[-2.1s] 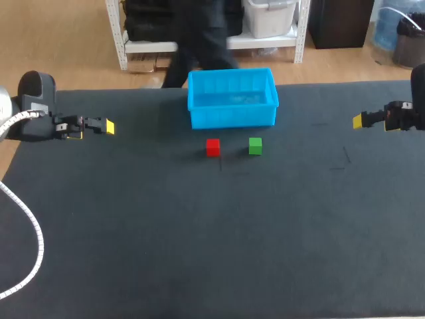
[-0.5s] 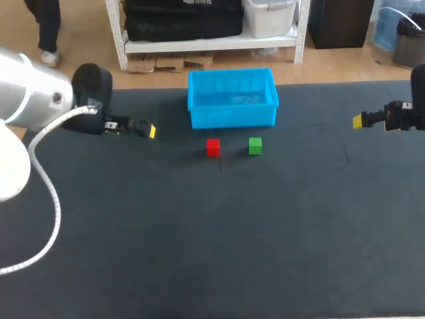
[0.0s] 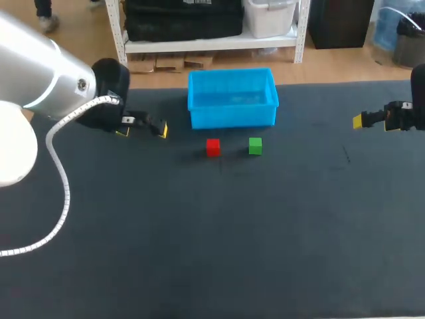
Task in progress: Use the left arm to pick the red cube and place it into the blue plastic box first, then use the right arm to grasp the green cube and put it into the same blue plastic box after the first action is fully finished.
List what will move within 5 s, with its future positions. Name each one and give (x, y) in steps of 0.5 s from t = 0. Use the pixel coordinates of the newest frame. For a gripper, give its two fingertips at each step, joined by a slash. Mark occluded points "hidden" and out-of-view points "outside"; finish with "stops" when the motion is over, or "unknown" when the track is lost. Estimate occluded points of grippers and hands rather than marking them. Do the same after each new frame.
red cube: (213, 148) (213, 148) (213, 148) (213, 148) (213, 148) (213, 148) (213, 148) (213, 148) (213, 148) (213, 133) (214, 119)
left gripper: (127, 133)/(165, 133) (133, 136)/(173, 136) (159, 136)/(201, 135) (174, 137)/(216, 138) (184, 140)/(224, 140) (193, 143)/(232, 142) (197, 147)/(234, 144) (197, 149)/(234, 146) (198, 150)/(230, 148) (200, 135)/(227, 134) (203, 121)/(225, 120)

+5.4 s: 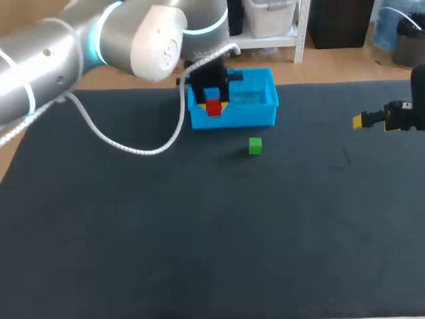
red cube: (214, 108) (210, 97) (209, 92) (208, 81) (208, 84) (208, 88) (206, 97) (205, 107) stops
left gripper: (205, 109)/(222, 108) (201, 99)/(219, 98) (200, 93)/(218, 92) (201, 83)/(217, 82) (201, 85)/(216, 86) (201, 88)/(216, 89) (196, 89)/(220, 91) (187, 83)/(224, 84) (179, 70)/(215, 70) (159, 82)/(193, 82) (129, 125)/(162, 128)

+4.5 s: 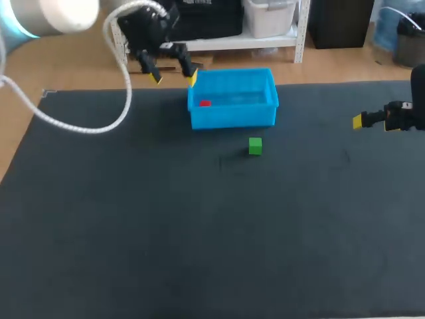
left gripper: (159, 82)/(193, 82) (129, 125)/(162, 128) (110, 126)/(141, 133) (108, 120)/(137, 130) stops
right gripper: (354, 123)/(385, 127) (354, 123)/(385, 127) (354, 123)/(385, 127) (354, 123)/(385, 127) (354, 123)/(385, 127) (354, 123)/(385, 127) (324, 117)/(360, 125) (287, 121)/(327, 128) (276, 123)/(318, 128) (267, 124)/(308, 126) (251, 127)/(291, 126)

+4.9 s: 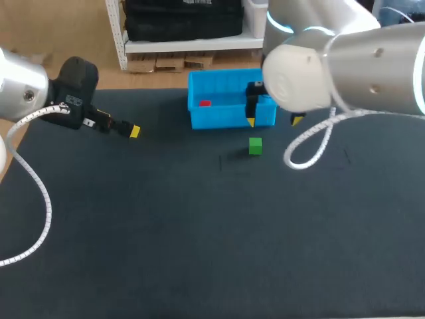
green cube: (256, 146) (256, 146) (256, 146) (256, 146) (256, 146) (256, 145) (257, 134) (257, 112) (256, 96) hidden hidden
right gripper: (252, 126)/(293, 125) (244, 132)/(284, 128) (240, 141)/(278, 138) (241, 148)/(277, 145) (241, 149)/(275, 146) (245, 148)/(269, 145) (250, 135)/(265, 133) (250, 114)/(265, 112) (248, 98)/(264, 96) (247, 95)/(263, 93) (247, 94)/(263, 93)

